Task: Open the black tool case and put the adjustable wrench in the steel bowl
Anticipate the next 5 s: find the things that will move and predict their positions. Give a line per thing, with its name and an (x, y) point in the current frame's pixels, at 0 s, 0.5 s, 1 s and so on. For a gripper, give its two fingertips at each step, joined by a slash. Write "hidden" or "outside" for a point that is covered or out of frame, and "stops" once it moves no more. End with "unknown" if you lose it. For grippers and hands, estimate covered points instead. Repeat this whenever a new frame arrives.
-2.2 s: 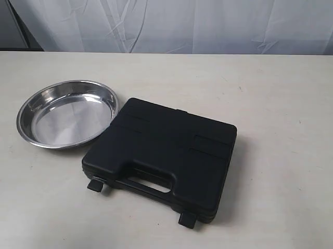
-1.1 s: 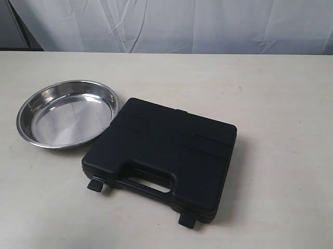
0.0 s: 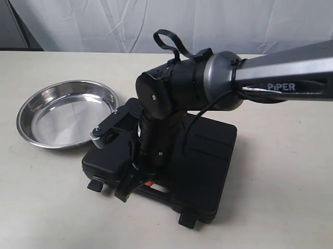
black tool case: (161, 159) (161, 159) (161, 159) (164, 162) (168, 165) (171, 166) (178, 160) (184, 153) (202, 139) (209, 135) (215, 129)
black-handled adjustable wrench: hidden hidden hidden hidden hidden hidden hidden (180, 174) (185, 162) (187, 161) (187, 161)
robot's right gripper: (144, 186)/(144, 186) (134, 200)/(146, 186) (135, 197)/(146, 184) (138, 198)/(145, 188) (135, 185)/(142, 177) (138, 202)/(144, 194) (134, 184)/(141, 176) (177, 97)/(181, 90) (206, 48)/(212, 39) (221, 55)/(228, 47) (243, 43)/(250, 35)

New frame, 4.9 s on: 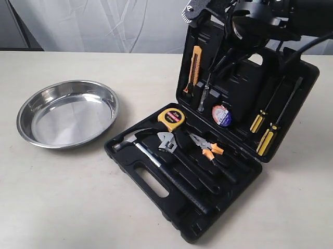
black tool case: (214, 131) (216, 126) (217, 127) (213, 136) (209, 145) stops
robot's right gripper: (237, 45)/(244, 37) (245, 38)/(253, 30) (239, 53)/(257, 36) (246, 60)/(277, 34) (204, 102)/(205, 102) (173, 162)/(173, 162) (230, 133)/(230, 133) (193, 112)/(193, 112) (172, 152)/(185, 140) (177, 165)/(192, 153) (180, 162)/(188, 156)

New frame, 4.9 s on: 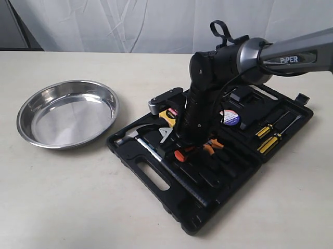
black-handled adjustable wrench: (188, 157) (190, 149) (187, 141) (130, 96) (90, 90) (74, 105) (73, 114) (75, 117) (79, 122) stops
round steel bowl: (68, 114) (68, 114) (68, 114) (68, 114) (69, 115) (70, 116) (72, 117) (72, 117) (74, 119) stops
robot's right gripper: (180, 165)/(190, 157) (180, 153)/(188, 146) (180, 145)/(188, 139) (119, 85)/(129, 79) (59, 90)/(69, 84) (62, 108)/(71, 103) (63, 118)/(72, 113) (63, 118)/(73, 113) (69, 123)/(78, 118) (74, 121)/(77, 119) (80, 75)/(80, 75)

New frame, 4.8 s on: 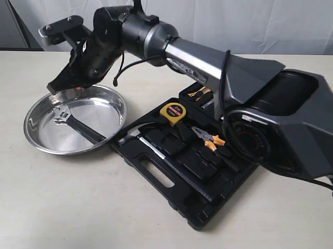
robot's right gripper: (74, 88)/(74, 87) (98, 55)/(98, 55) outside outside outside outside outside outside outside stops

